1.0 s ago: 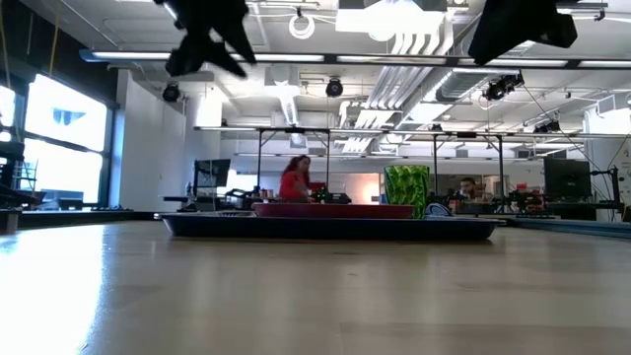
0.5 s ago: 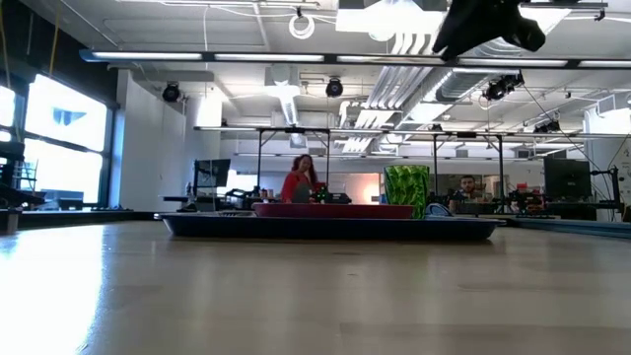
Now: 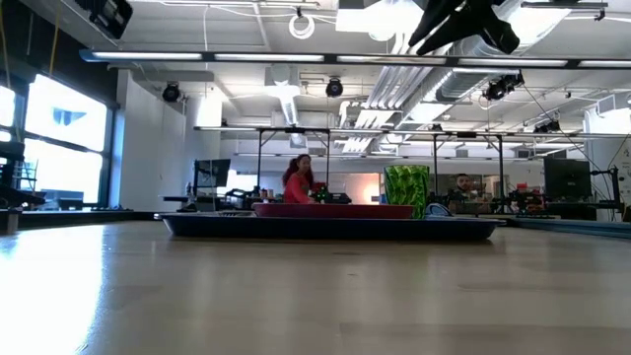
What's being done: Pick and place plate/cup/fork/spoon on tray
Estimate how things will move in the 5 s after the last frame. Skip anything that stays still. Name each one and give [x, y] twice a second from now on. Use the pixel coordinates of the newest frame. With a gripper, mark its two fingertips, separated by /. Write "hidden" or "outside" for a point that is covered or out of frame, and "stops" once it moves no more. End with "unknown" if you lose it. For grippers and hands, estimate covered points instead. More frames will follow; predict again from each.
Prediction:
robot's left gripper: outside [122, 8]/outside [119, 53]/[105, 40] [128, 72]/[116, 58] [148, 82]/[141, 70] [152, 91]/[148, 79] [153, 89]/[147, 80] [156, 91]/[151, 83] [153, 59]/[145, 48] [151, 64]/[142, 54] [150, 70]/[141, 62]
robot's right gripper: [411, 45]/[417, 52] [405, 42]/[410, 50] [405, 38]/[411, 45] outside outside [523, 7]/[521, 15] [523, 40]/[519, 49] [524, 67]/[519, 76] [534, 67]/[525, 77] [539, 67]/[530, 77] [539, 83]/[531, 93]

